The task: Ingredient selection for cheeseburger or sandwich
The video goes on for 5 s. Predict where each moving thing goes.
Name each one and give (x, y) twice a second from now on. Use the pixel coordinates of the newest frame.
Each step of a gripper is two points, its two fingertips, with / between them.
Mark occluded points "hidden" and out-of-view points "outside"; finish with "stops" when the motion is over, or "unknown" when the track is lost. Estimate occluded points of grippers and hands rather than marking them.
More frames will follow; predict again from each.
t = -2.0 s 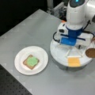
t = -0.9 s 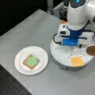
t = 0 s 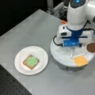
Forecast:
red tomato slice: hidden hidden (61, 34) (60, 35) (59, 36) (59, 37) stops
yellow cheese slice: (81, 61) (83, 60) (85, 59) (87, 58) (88, 58) (88, 57) (89, 57) stops
brown burger patty: (93, 48) (92, 46) (92, 44) (91, 42) (91, 42) (90, 41) (90, 40) stops
gripper: (67, 46)/(80, 46) (67, 47)/(79, 45) (67, 48)/(79, 45) (67, 48)/(79, 45) (67, 48)/(79, 44) (67, 49)/(78, 44) (67, 49)/(78, 44) (67, 49)/(78, 44) (68, 49)/(79, 44) (68, 48)/(79, 44) (68, 48)/(79, 43)

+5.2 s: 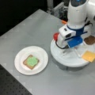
gripper: (68, 47)/(79, 43) (68, 43)/(81, 40) (69, 36)/(82, 34) (66, 33)/(80, 32) (64, 31)/(77, 31) (62, 29)/(75, 29) (57, 23)/(69, 24) (54, 26)/(65, 26) (49, 28)/(59, 28) (49, 30)/(57, 29) (50, 31)/(57, 29)

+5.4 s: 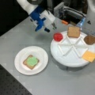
gripper: (50, 32)/(55, 29) (49, 34)/(54, 31) (50, 35)/(55, 33) (53, 37)/(57, 35) (52, 36)/(56, 34) (54, 36)/(57, 33) (55, 36)/(59, 33) (56, 36)/(60, 33) (56, 36)/(61, 32) (57, 37)/(61, 33) (57, 37)/(61, 33)

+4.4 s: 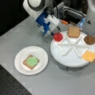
red tomato slice: (58, 37) (58, 37) (58, 37) (59, 36) (59, 36) (60, 35) (61, 35) (63, 34) (63, 35) (59, 38) (54, 41)
gripper: (57, 36)/(61, 33) (57, 37)/(61, 33) (56, 35)/(59, 33) (58, 34)/(58, 34) (58, 34)/(58, 34) (59, 33)/(59, 33) (62, 31)/(62, 31) (63, 31)/(64, 31) (64, 32)/(64, 32) (61, 34)/(62, 34) (55, 38)/(55, 38)

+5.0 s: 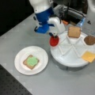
red tomato slice: (54, 41) (50, 43) (44, 50) (39, 52) (35, 54) (30, 55) (31, 56) (29, 57) (28, 58) (29, 59) (29, 59)
gripper: (55, 38)/(55, 38) (50, 40)/(51, 40) (43, 47)/(44, 47) (40, 50)/(40, 50) (35, 52)/(35, 52) (30, 52)/(31, 52) (31, 53)/(31, 53) (29, 54)/(30, 54) (28, 55)/(28, 55) (29, 56)/(29, 56) (29, 56)/(30, 56)

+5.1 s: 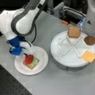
red tomato slice: (29, 59) (29, 59) (30, 59) (32, 61) (33, 62) stops
gripper: (29, 56)/(29, 56) (29, 56)/(29, 56) (29, 56)/(30, 57) (29, 56)/(30, 57) (27, 56)/(33, 57) (26, 54)/(33, 55) (26, 49)/(33, 51) (31, 47)/(40, 50) (45, 42)/(56, 46) (53, 36)/(64, 41) (65, 32)/(76, 37)

